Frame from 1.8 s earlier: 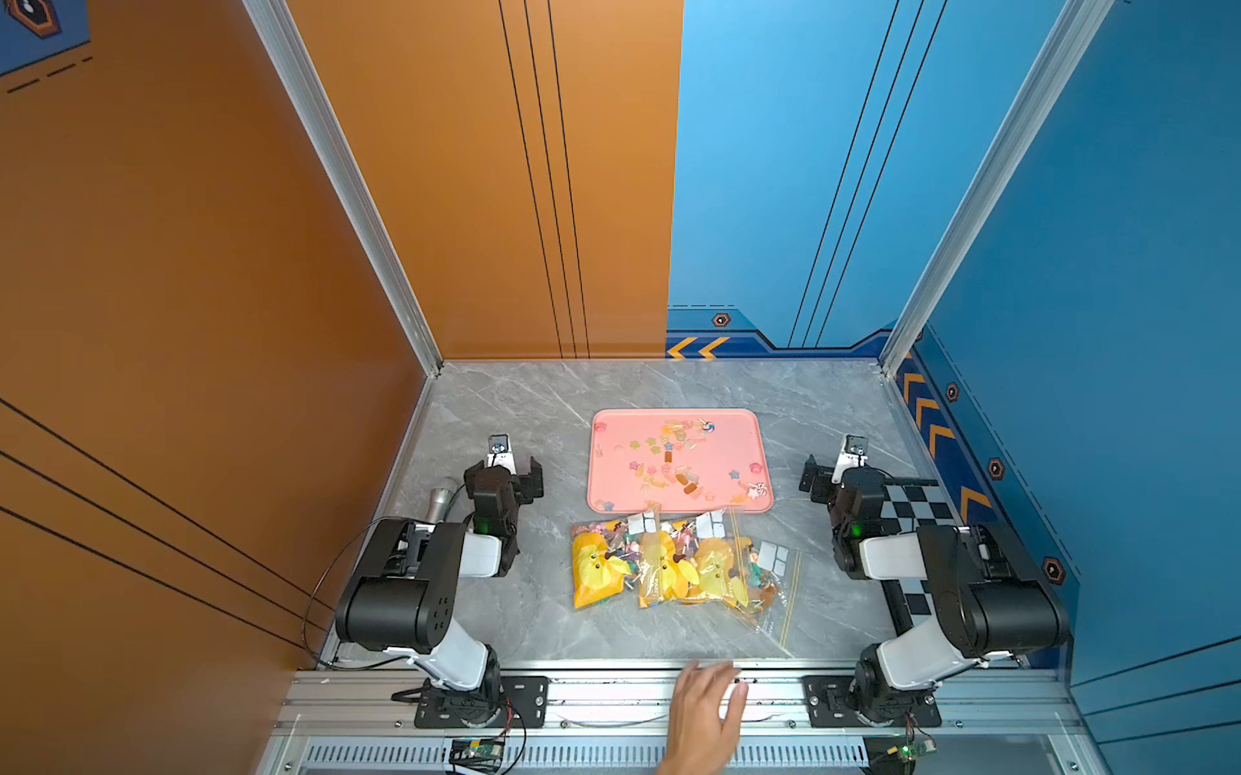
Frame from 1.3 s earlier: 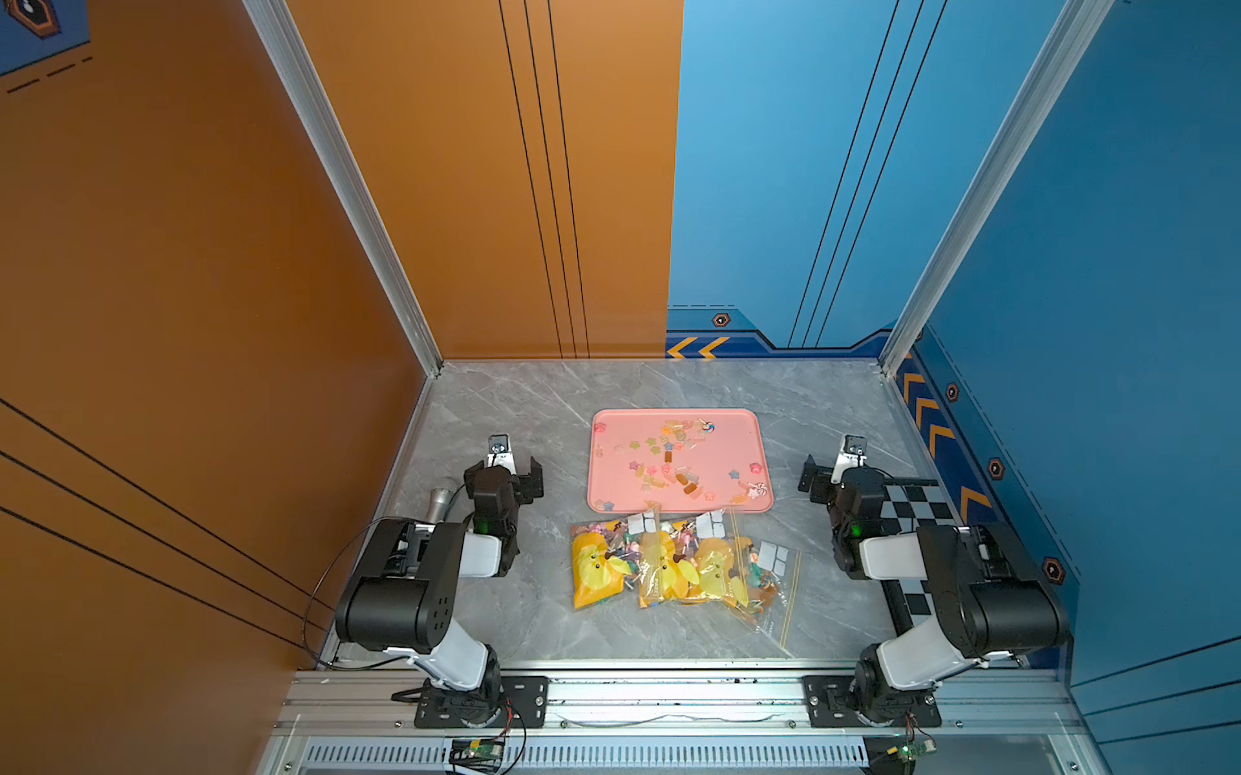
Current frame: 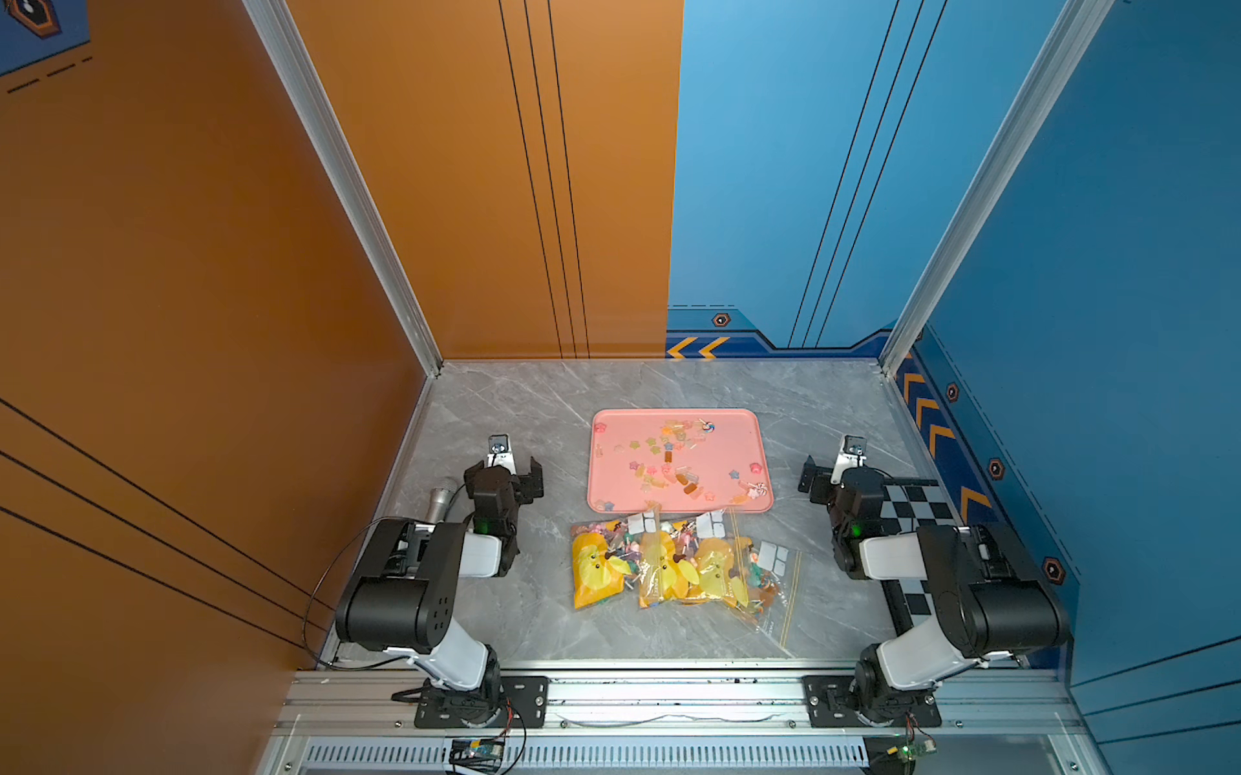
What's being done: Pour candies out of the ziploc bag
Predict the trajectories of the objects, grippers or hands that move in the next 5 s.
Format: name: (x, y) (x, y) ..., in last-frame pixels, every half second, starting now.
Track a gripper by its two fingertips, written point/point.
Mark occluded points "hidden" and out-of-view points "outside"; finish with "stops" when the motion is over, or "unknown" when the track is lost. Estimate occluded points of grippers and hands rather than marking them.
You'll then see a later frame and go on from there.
robot's left gripper: (486, 463)/(532, 461) (486, 463)/(532, 461) (486, 463)/(532, 461) (486, 463)/(532, 461) (486, 463)/(532, 461) (486, 463)/(532, 461) (486, 463)/(532, 461) (486, 461)/(533, 459) (559, 441)/(612, 451) (534, 547)/(578, 535) (553, 549)/(588, 534)
robot's right gripper: (810, 459)/(859, 466) (810, 459)/(859, 466) (810, 459)/(859, 466) (810, 459)/(859, 466) (810, 459)/(859, 466) (810, 459)/(859, 466) (809, 459)/(858, 466) (805, 462)/(855, 467) (784, 425)/(831, 431) (655, 534)/(686, 525) (630, 547)/(649, 545)

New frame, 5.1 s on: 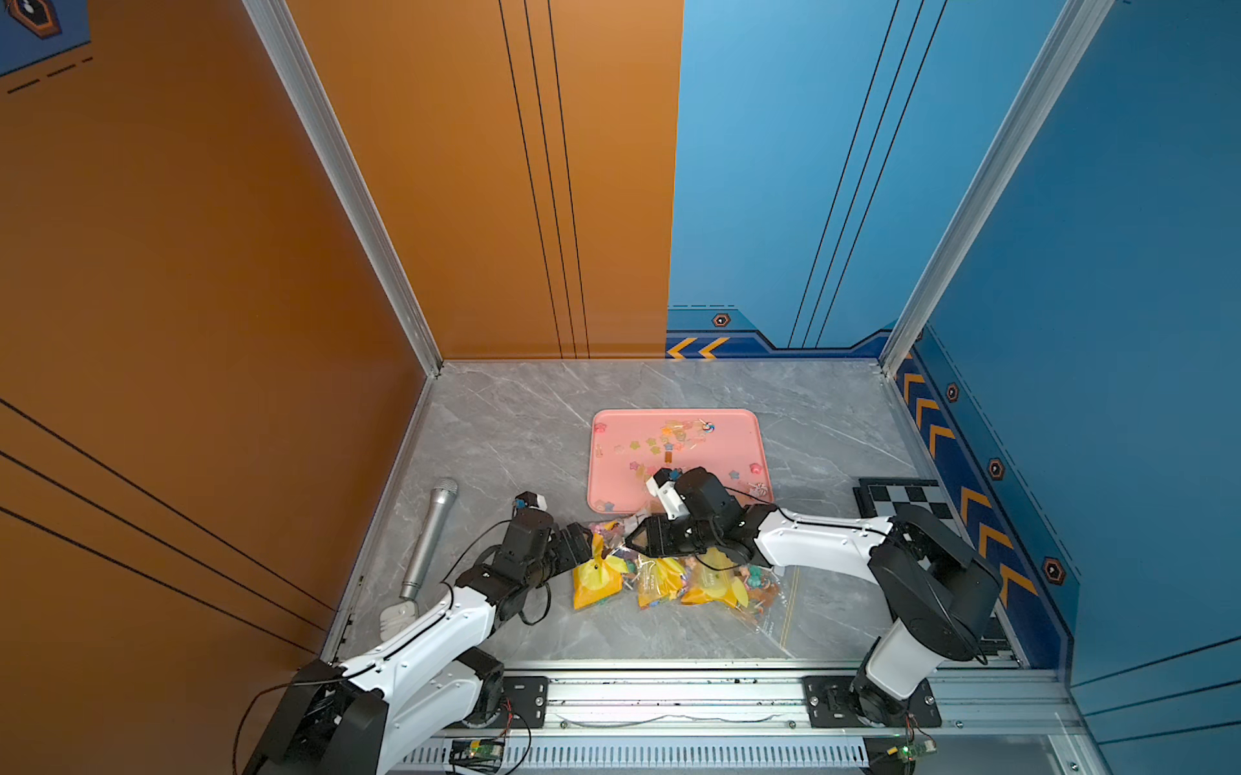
robot's left gripper: (556, 550)/(591, 535) (559, 546)/(591, 529) (564, 536)/(594, 521) (578, 538)/(602, 524) (581, 537)/(603, 523) (585, 535)/(606, 522) (587, 538)/(608, 527) (573, 539)/(593, 526) (577, 542)/(599, 531) (606, 540)/(629, 538) (635, 546)/(651, 546)
robot's right gripper: (626, 544)/(643, 543) (601, 534)/(614, 535) (633, 521)/(650, 524) (613, 531)/(627, 536) (625, 506)/(627, 513) (636, 517)/(662, 522) (627, 506)/(652, 514) (615, 503)/(628, 516) (619, 515)/(627, 523) (658, 518)/(672, 523) (679, 526)/(684, 527)

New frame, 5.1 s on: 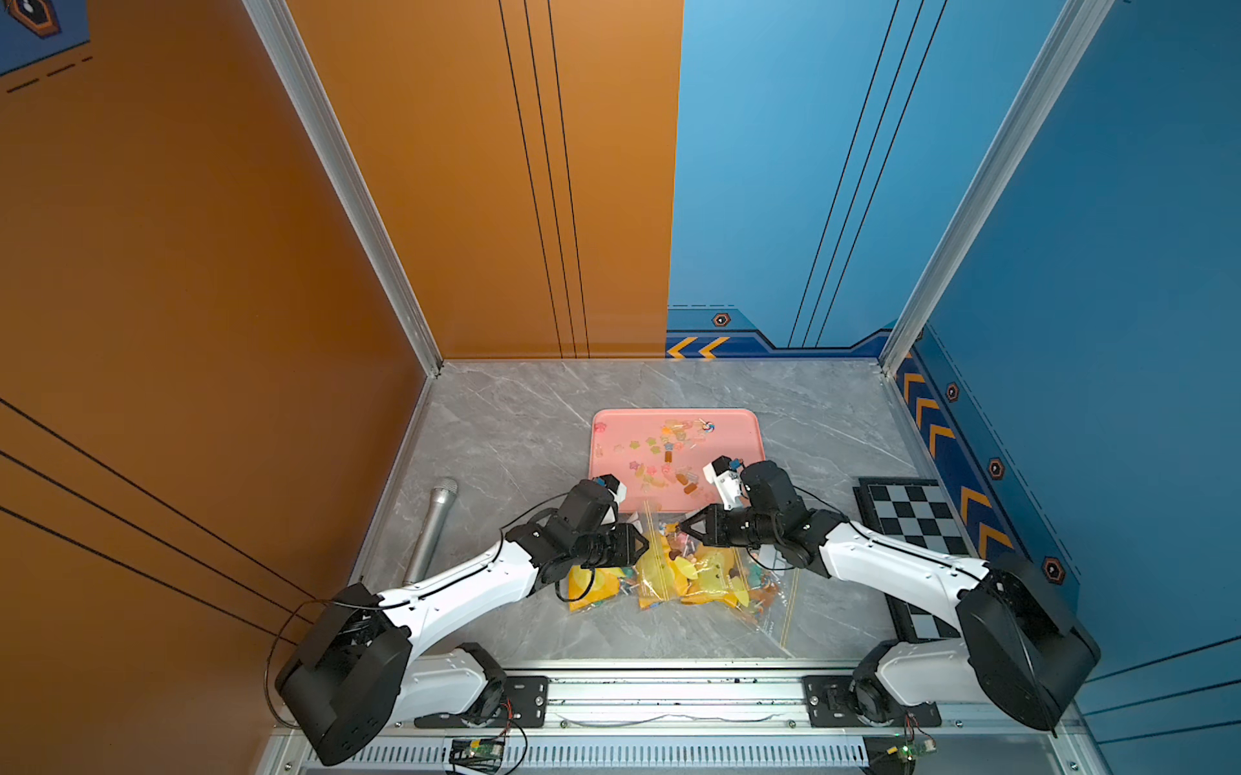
robot's left gripper: (634, 547)/(648, 546) (622, 548)/(633, 545) (617, 547)/(629, 544) (632, 523)/(644, 521) (639, 526)/(650, 524) (639, 528)/(650, 526) (638, 521)/(648, 519) (630, 520)/(641, 518) (624, 517)/(635, 515) stops
robot's right gripper: (682, 528)/(683, 528) (665, 545)/(680, 544) (655, 539)/(666, 539) (642, 545)/(647, 544) (651, 539)/(660, 538) (666, 528)/(676, 528) (659, 536)/(667, 536) (655, 538)/(664, 537) (654, 535)/(662, 534) (654, 534)/(662, 533) (661, 524)/(669, 524)

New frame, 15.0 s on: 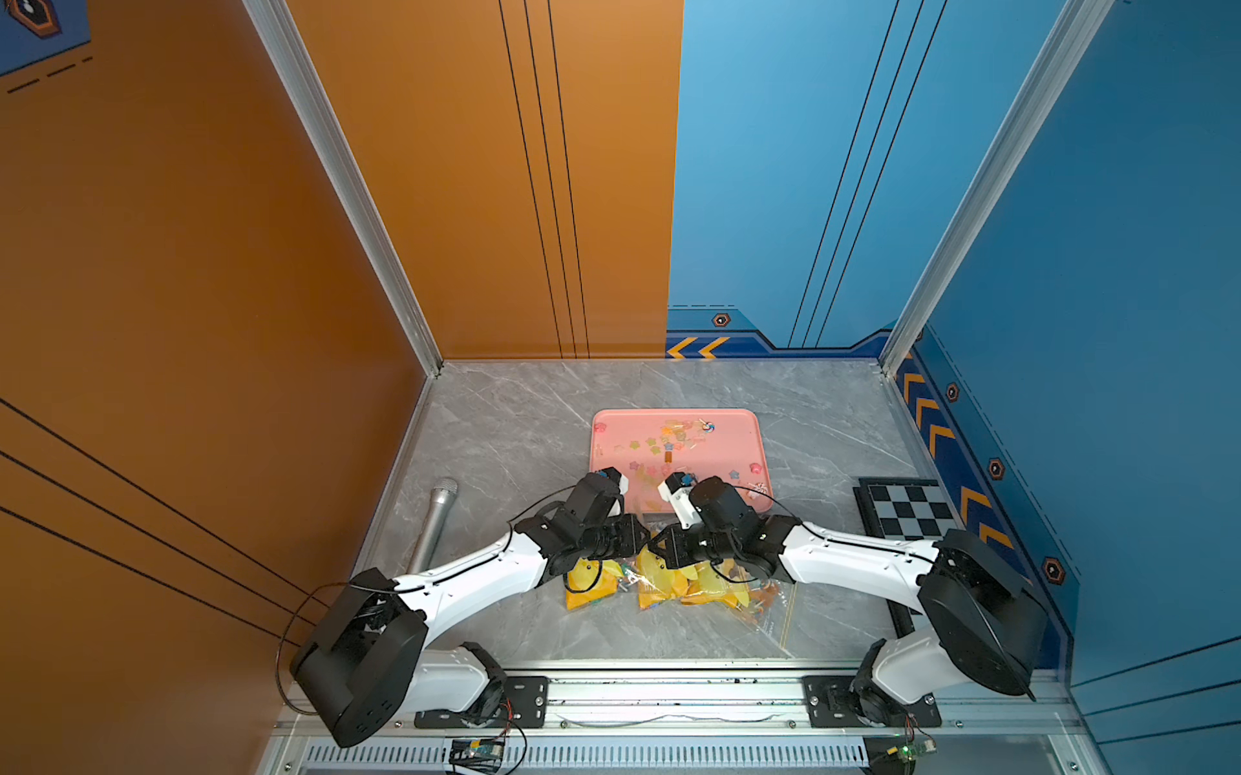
robot's left gripper: (642, 538)/(651, 537) (645, 538)/(650, 537) (647, 537)/(648, 537) (647, 537)/(648, 537) (648, 537)/(648, 537) (638, 539)/(638, 539) (617, 533)/(618, 533) (622, 523)/(643, 524) (640, 525)/(658, 526) (642, 530)/(656, 531) (651, 535)/(654, 535)
robot's right gripper: (649, 547)/(650, 547) (655, 544)/(656, 544) (656, 544)/(657, 544) (653, 545)/(659, 544) (651, 544)/(654, 543) (654, 539)/(655, 539) (672, 530)/(674, 530) (656, 541)/(657, 541) stops

